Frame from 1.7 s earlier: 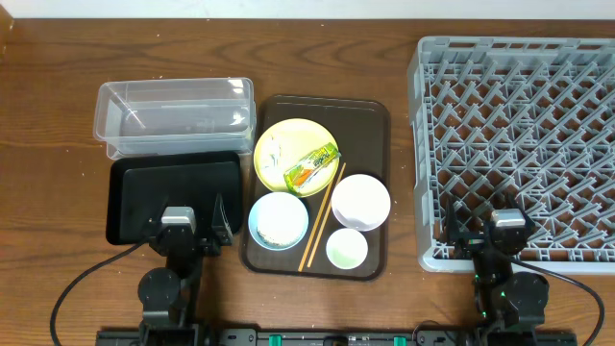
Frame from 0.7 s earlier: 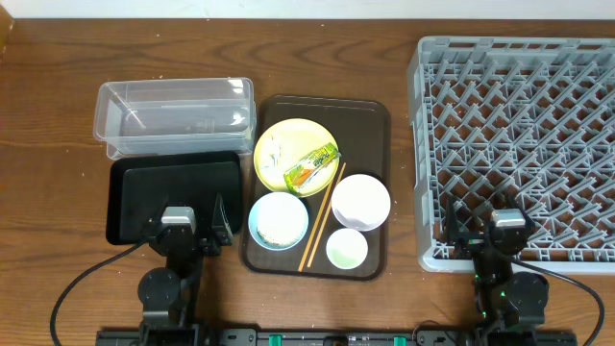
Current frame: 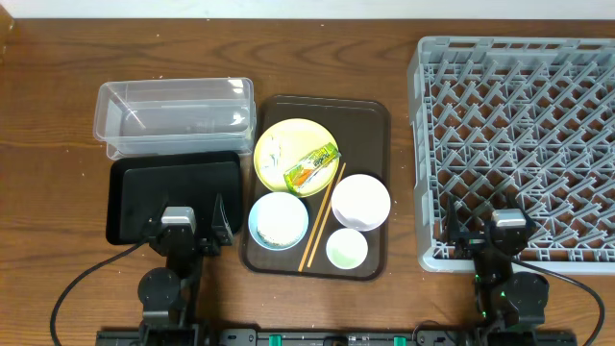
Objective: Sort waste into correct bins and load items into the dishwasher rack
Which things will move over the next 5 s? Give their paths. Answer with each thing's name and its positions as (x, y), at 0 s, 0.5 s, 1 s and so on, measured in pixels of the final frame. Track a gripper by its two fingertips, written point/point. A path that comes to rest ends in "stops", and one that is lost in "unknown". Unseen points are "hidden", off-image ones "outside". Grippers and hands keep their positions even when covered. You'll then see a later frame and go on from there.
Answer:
robot's left gripper: (170, 197)/(219, 197) (173, 202)/(220, 200) (170, 196)/(219, 193) (179, 198)/(227, 193) (208, 149)/(252, 149) (247, 151)/(280, 158) (257, 161)/(282, 166) (268, 165)/(282, 169) (273, 156)/(275, 156) (230, 106)/(232, 106) (209, 112)/(237, 111)
robot's right gripper: (450, 198)/(504, 194) (455, 197)/(510, 197) (464, 179)/(520, 182) stops

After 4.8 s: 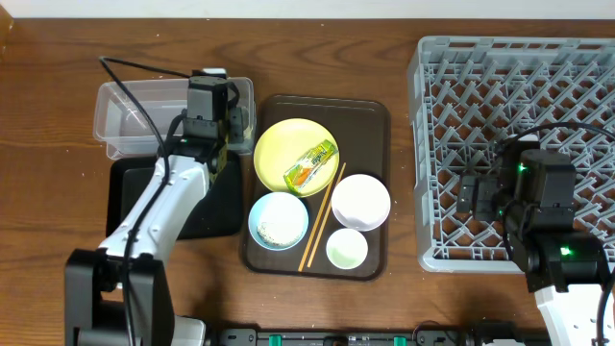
green and yellow snack wrapper: (310, 165) (310, 165) (310, 165) (306, 156) (277, 130) (198, 77) hidden hidden hidden (183, 123) (183, 123)
robot's left gripper: (207, 112)/(228, 111) (257, 127)/(289, 135) (285, 162)/(315, 174) (300, 175)/(304, 177) (283, 140)/(284, 141) (191, 106)/(192, 105) (181, 110)/(195, 97) (224, 169)/(242, 160) (282, 203)/(301, 201) (301, 225)/(313, 225) (301, 228)/(302, 228)

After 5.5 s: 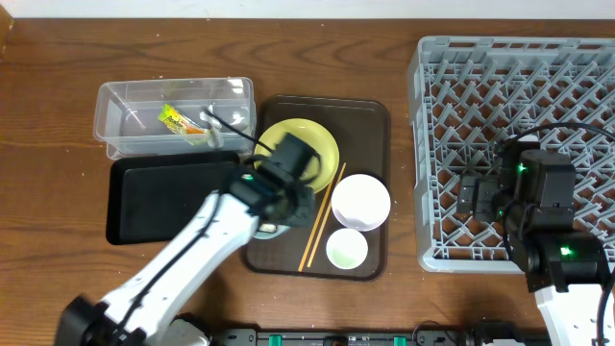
light blue bowl: (264, 210) (210, 186) (209, 188) (208, 181) (204, 179) (199, 179) (198, 177) (203, 178) (231, 200) (261, 217) (273, 224)
white rice: (265, 212) (210, 191) (203, 202) (197, 210) stops
robot's left gripper: (293, 207)/(294, 207) (237, 177)/(238, 176) (219, 175)/(220, 174) (207, 162)/(207, 161) (199, 158)/(199, 157) (191, 159)/(191, 158) (190, 156)/(189, 156) (193, 159)/(193, 158) (256, 195)/(257, 195) (294, 221)/(295, 222) (304, 234)/(305, 235)

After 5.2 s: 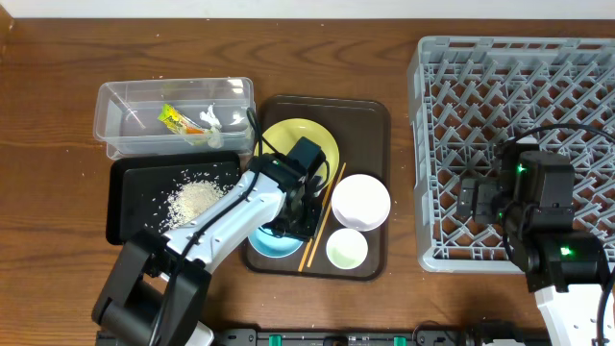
pale green cup: (346, 248) (346, 248) (346, 248) (345, 249) (338, 252) (336, 236) (346, 160) (366, 160) stops
robot's left gripper: (298, 234)/(311, 236) (297, 199)/(324, 206) (305, 220)/(331, 228) (317, 242)/(333, 248) (324, 250)/(326, 251) (320, 235)/(321, 235) (336, 157)/(336, 157) (351, 166)/(352, 165) stops
robot's right gripper: (462, 180)/(518, 182) (462, 181)/(518, 182) (462, 183)/(518, 184) (462, 184)/(518, 185) (462, 185)/(518, 187) (462, 177)/(518, 178) (408, 185)/(448, 172) (376, 189)/(393, 162) (369, 187)/(376, 153) (370, 181)/(376, 155) (371, 174)/(379, 153)

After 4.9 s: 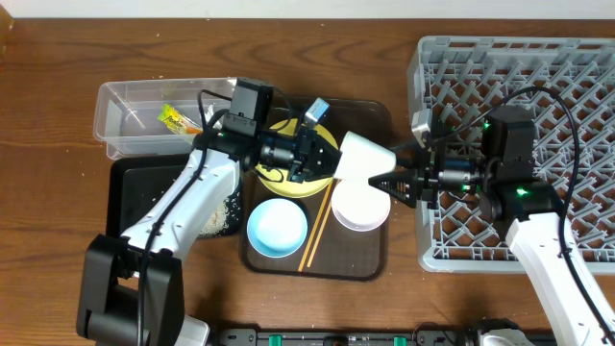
pale green cup: (365, 159) (406, 150) (500, 140) (545, 198) (541, 206) (537, 208) (537, 207) (536, 206) hidden hidden hidden
pale pink bowl: (360, 202) (360, 202) (360, 202) (360, 202) (360, 202) (360, 202) (360, 202) (360, 202) (378, 174) (399, 139) (421, 104)
robot's left gripper: (351, 169)/(354, 166) (305, 179)/(319, 175) (239, 170)/(260, 166) (234, 171)/(256, 168) (233, 172)/(258, 169) (231, 180)/(258, 176) (218, 197)/(247, 191) stops
robot's right gripper: (370, 178)/(376, 155) (389, 168)/(407, 158) (499, 150)/(530, 154) (542, 191)/(571, 204) (531, 199)/(559, 211) (528, 174)/(573, 195) (445, 139)/(480, 141) (370, 163)/(399, 151) (369, 187)/(381, 182) (386, 178)/(386, 178) (463, 96)/(463, 96)

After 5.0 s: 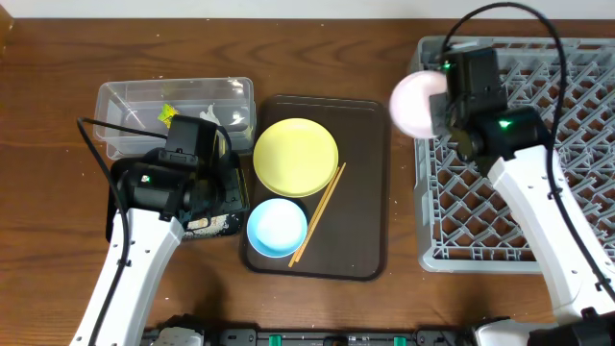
pale pink bowl: (421, 104) hidden hidden (486, 74) (481, 79) (463, 86) hidden (444, 90) stops
robot's left gripper: (215, 200)/(244, 193) (214, 200)/(244, 193) (214, 199)/(244, 193) (214, 199)/(244, 193) (214, 199)/(244, 193) (214, 200)/(244, 194) (214, 200)/(244, 194) (193, 209)/(223, 200) (155, 221)/(188, 199) stops
robot's right gripper: (463, 96)/(463, 96) (516, 52)/(516, 52) (506, 67)/(506, 67) (495, 74)/(495, 74) (492, 92)/(492, 92) (462, 100)/(468, 100) (443, 112)/(464, 110) (374, 132)/(399, 128) (300, 208)/(318, 199) (301, 219)/(307, 217) (308, 217)/(308, 217)

